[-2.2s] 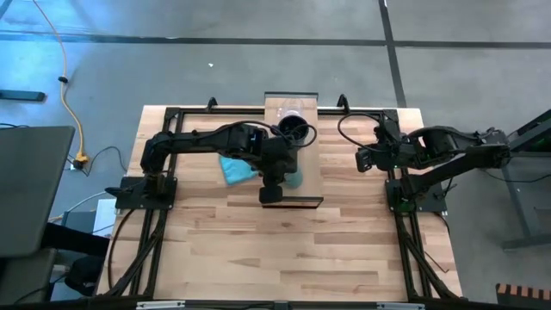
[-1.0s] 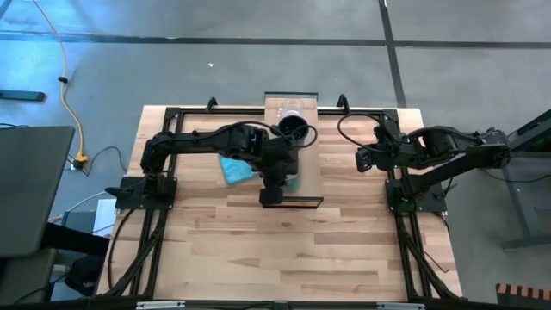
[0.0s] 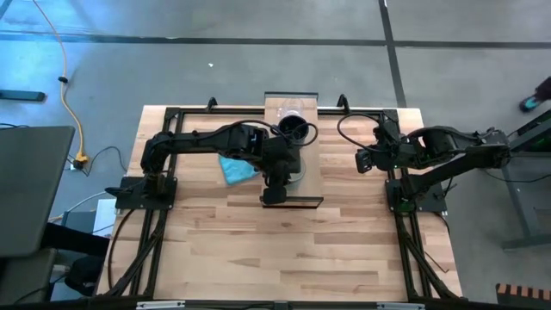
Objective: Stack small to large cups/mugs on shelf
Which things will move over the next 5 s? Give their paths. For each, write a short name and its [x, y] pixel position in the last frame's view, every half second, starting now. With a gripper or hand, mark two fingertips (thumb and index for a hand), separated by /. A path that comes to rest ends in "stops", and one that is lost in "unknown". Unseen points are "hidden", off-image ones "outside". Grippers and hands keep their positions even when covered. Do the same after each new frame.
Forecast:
robot's left gripper: [290, 179]/[290, 182] [292, 180]/[292, 184] [294, 181]/[294, 185] [293, 180]/[293, 187] [295, 177]/[295, 187] [296, 172]/[297, 182] [299, 173]/[300, 182] [300, 173]/[301, 182] [303, 173]/[304, 183] [301, 172]/[302, 182] [297, 169]/[298, 178]

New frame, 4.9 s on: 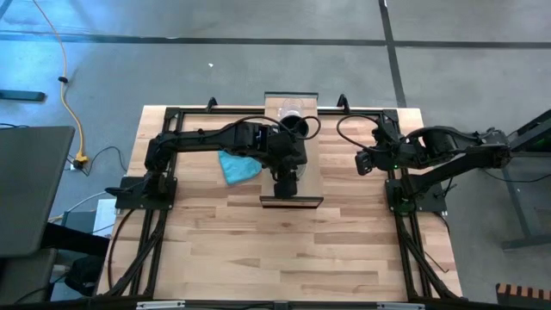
robot's left gripper: [297, 169]/[298, 179] [300, 168]/[301, 178] [302, 166]/[304, 176] [304, 165]/[307, 174] [304, 163]/[307, 172] [303, 162]/[307, 171] [305, 165]/[307, 171] [305, 160]/[310, 168] [307, 159]/[310, 163] [307, 158]/[311, 163] [308, 164]/[312, 170]

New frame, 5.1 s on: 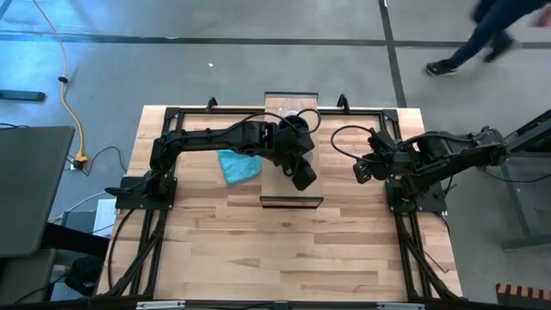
human hand: [536, 22]/[539, 27] outside [387, 10]/[390, 15] outside outside outside outside outside outside outside outside
robot's left gripper: [307, 163]/[312, 171] [302, 163]/[308, 176] [296, 155]/[296, 170] [290, 138]/[289, 149] [288, 140]/[288, 151] [285, 146]/[285, 157] [284, 148]/[284, 158] [284, 148]/[283, 159] [287, 149]/[286, 160] [277, 144]/[275, 155] [276, 143]/[273, 154]

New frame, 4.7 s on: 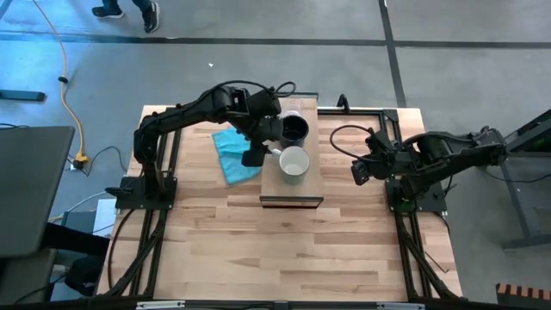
human hand: outside outside outside outside [180, 10]/[176, 15] [212, 21]/[208, 26] [309, 26]/[305, 32] [392, 29]/[387, 35] [455, 34]/[452, 38] [539, 28]/[545, 30] outside
robot's left gripper: [273, 142]/[271, 153] [278, 145]/[275, 156] [281, 147]/[277, 158] [280, 151]/[277, 159] [277, 155]/[276, 161] [277, 154]/[276, 160] stops

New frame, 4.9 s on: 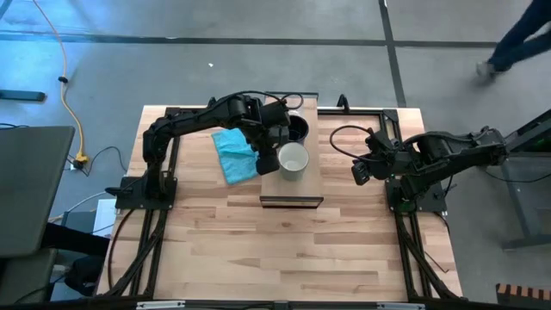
robot's left gripper: [273, 155]/[274, 162] [268, 154]/[269, 166] [252, 140]/[252, 153] [223, 114]/[222, 129] [188, 107]/[184, 125] [201, 120]/[198, 137] [192, 122]/[190, 139] [192, 122]/[190, 139] [201, 134]/[196, 150] [203, 145]/[197, 160] [206, 154]/[198, 166]
robot's right gripper: [353, 161]/[358, 158] [353, 161]/[358, 158] [350, 155]/[354, 151] [347, 150]/[350, 145] [346, 152]/[349, 147] [339, 147]/[342, 140] [350, 143]/[351, 136] [368, 158]/[367, 149] [391, 169]/[387, 161] [392, 180]/[388, 173] [400, 186]/[395, 179]

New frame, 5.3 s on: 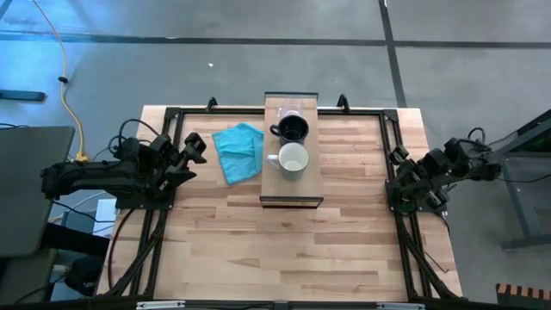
robot's left gripper: [207, 161]/[198, 173] [208, 167]/[199, 178] [219, 164]/[212, 173] [224, 165]/[218, 169] [218, 167]/[211, 177] [221, 169]/[216, 182] [218, 175]/[212, 187] [211, 183]/[205, 196] [199, 179]/[194, 192] [200, 176]/[195, 190] [199, 174]/[195, 188]
robot's right gripper: [396, 190]/[390, 184] [394, 195]/[389, 189] [381, 190]/[376, 184] [372, 194]/[369, 189] [372, 186]/[369, 180] [371, 182]/[369, 176] [373, 183]/[370, 176] [374, 184]/[371, 177] [377, 182]/[375, 175] [377, 178]/[375, 171] [371, 180]/[370, 173]

